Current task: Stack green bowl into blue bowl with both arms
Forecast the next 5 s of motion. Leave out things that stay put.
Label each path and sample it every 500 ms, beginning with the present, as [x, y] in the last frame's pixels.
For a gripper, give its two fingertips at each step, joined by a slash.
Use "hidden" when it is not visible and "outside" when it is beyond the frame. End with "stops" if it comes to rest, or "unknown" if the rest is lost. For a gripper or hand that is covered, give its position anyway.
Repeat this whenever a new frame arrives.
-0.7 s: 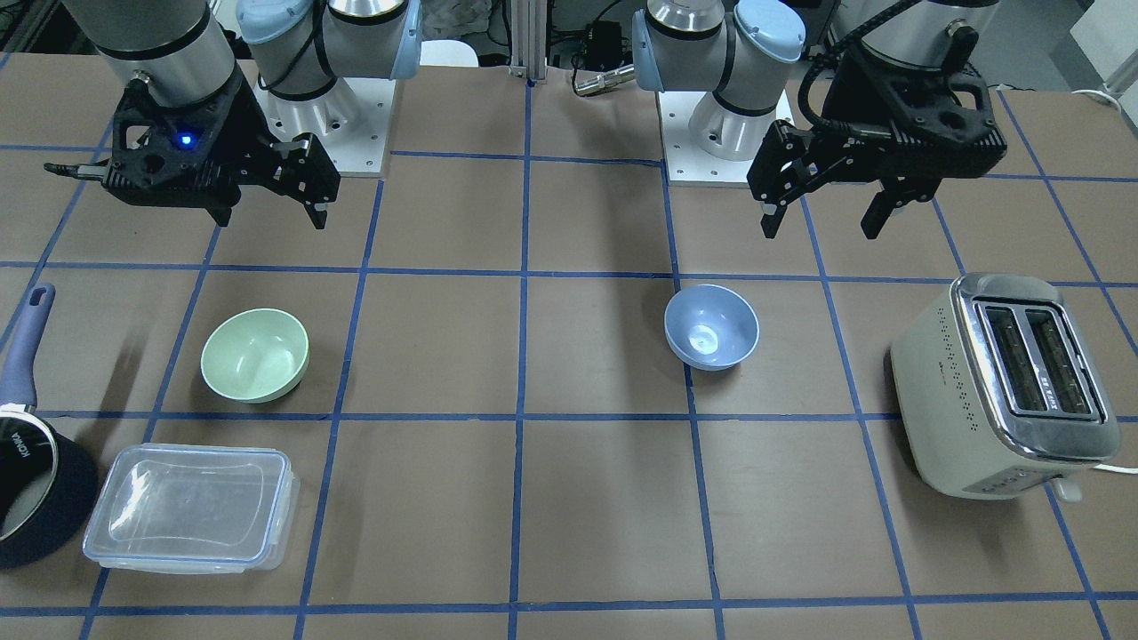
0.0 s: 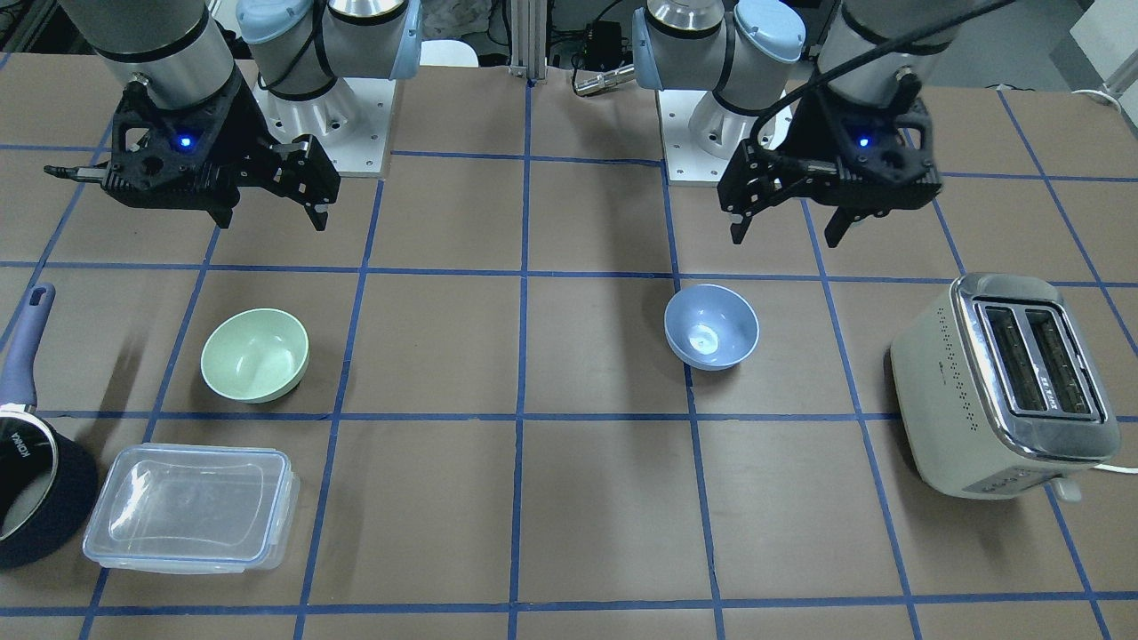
green bowl: [254, 356] [254, 356] [254, 356] [254, 356] [254, 356] [253, 356] [248, 358] [242, 361] [267, 359] [367, 348] [467, 337]
blue bowl: [711, 327] [711, 327] [711, 327] [678, 329] [632, 331] [588, 334] [562, 343] [536, 352] [517, 359] stops
robot's left gripper: [825, 240]/[739, 238] [737, 302]/[669, 300] [708, 314]/[649, 312] [681, 329]/[651, 328] [649, 337]/[644, 338] [532, 343]/[527, 343] [490, 360]/[486, 360] [491, 363]/[468, 365] [590, 350]/[512, 348] [803, 281]/[717, 277] [852, 233]/[765, 230]
robot's right gripper: [321, 224]/[234, 222] [314, 237]/[229, 233] [200, 312]/[121, 301] [184, 361]/[113, 357] [235, 359]/[171, 359] [252, 355]/[196, 359] [217, 363]/[212, 364] [191, 366]/[188, 367] [222, 370]/[220, 370] [378, 356]/[375, 356] [470, 334]/[468, 335]

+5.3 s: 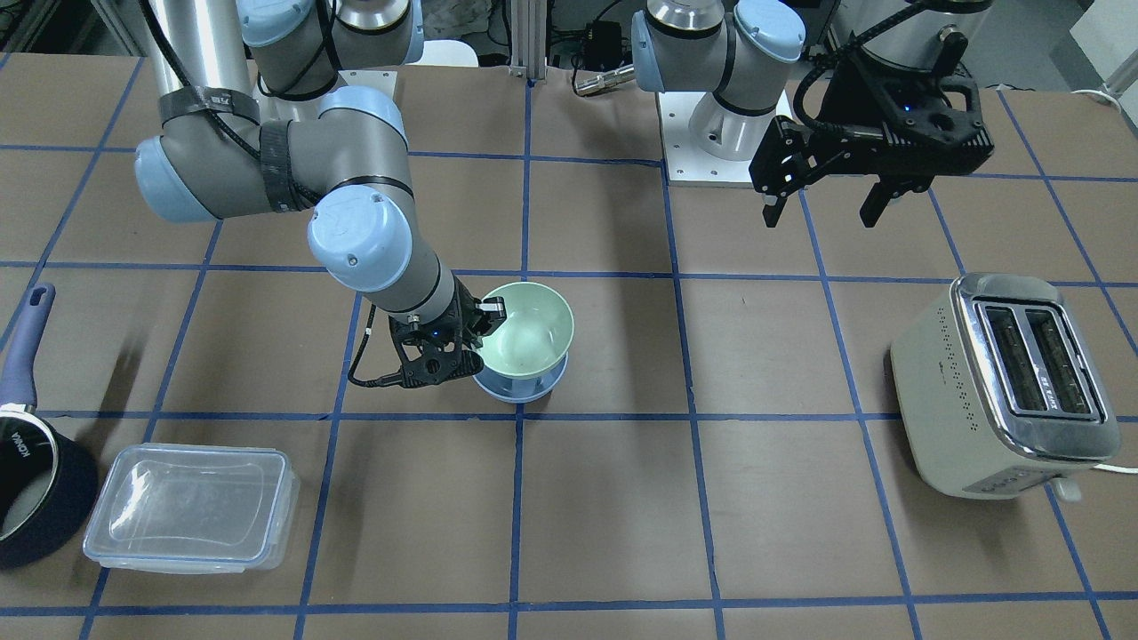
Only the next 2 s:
robot's right gripper: [477, 338]/[474, 339] [483, 341]/[456, 347] [428, 333]/[353, 340] [326, 263]/[243, 258] [309, 213]/[220, 207]

